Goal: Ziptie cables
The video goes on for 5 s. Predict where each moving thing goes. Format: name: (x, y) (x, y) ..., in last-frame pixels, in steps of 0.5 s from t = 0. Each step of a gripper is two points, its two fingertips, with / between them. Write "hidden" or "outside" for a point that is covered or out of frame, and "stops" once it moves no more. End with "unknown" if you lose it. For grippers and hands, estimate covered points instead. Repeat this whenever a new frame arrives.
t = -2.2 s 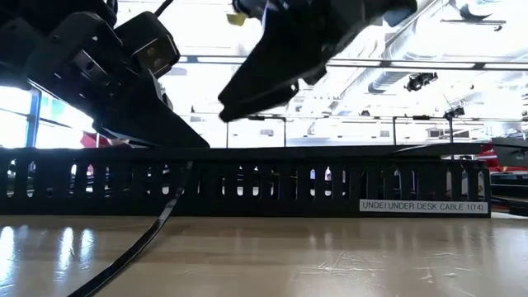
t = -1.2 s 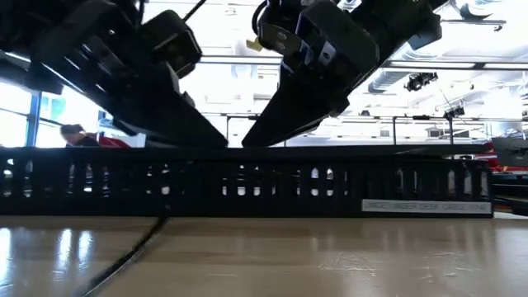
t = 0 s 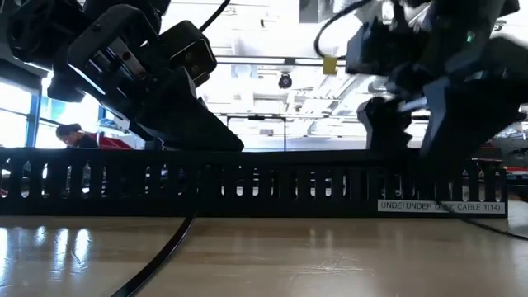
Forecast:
black slotted cable tray: (250, 184) (248, 184) (250, 184) (250, 184) (245, 182) (241, 174) (251, 180) (255, 182) (254, 181) (251, 181) (249, 180)
long black tray lid: (248, 157) (248, 158) (248, 158) (248, 158) (243, 156) (239, 148) (249, 157) (253, 162) (252, 163) (251, 165) (249, 166)
black zip tie: (176, 239) (172, 239) (163, 239) (156, 239) (149, 234) (109, 216) (120, 226) (125, 227) (140, 221) (165, 212) (190, 203)
black zip tie: (470, 221) (466, 225) (472, 210) (475, 199) (469, 199) (468, 188) (460, 208) (445, 218) (425, 216) (405, 212) (385, 207)
black cable bundle: (280, 190) (279, 190) (280, 190) (280, 189) (276, 186) (274, 177) (282, 184) (286, 186) (283, 185) (277, 185) (270, 184)
robot's left gripper: (223, 182)/(223, 182) (221, 183)/(221, 183) (221, 184)/(220, 183) (221, 184)/(220, 183) (222, 178)/(221, 177) (159, 117)/(159, 117) (114, 191)/(113, 191) (156, 164)/(156, 164) (153, 172)/(153, 172) (166, 174)/(166, 174) (185, 117)/(185, 117)
robot's right gripper: (409, 188)/(366, 182) (401, 206)/(376, 200) (399, 121)/(374, 123) (426, 176)/(425, 176) (376, 128)/(376, 128) (371, 179)/(371, 179) (366, 176)/(366, 176) (334, 128)/(334, 128) (364, 179)/(364, 179) (333, 168)/(333, 168) (327, 104)/(327, 104)

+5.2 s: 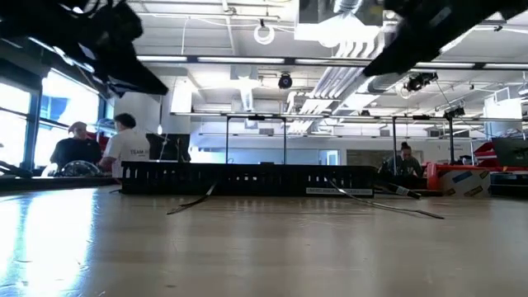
robot's left gripper: (170, 91)/(170, 91) (141, 99)/(141, 99) (144, 101)/(144, 101) (144, 116)/(144, 116) (143, 93)/(143, 93) (140, 67)/(140, 67) (140, 71)/(140, 71) (134, 68)/(134, 68) stops
robot's right gripper: (359, 78)/(359, 78) (407, 79)/(407, 79) (423, 65)/(423, 65) (420, 77)/(420, 77) (424, 59)/(424, 59) (425, 62)/(425, 62) stops

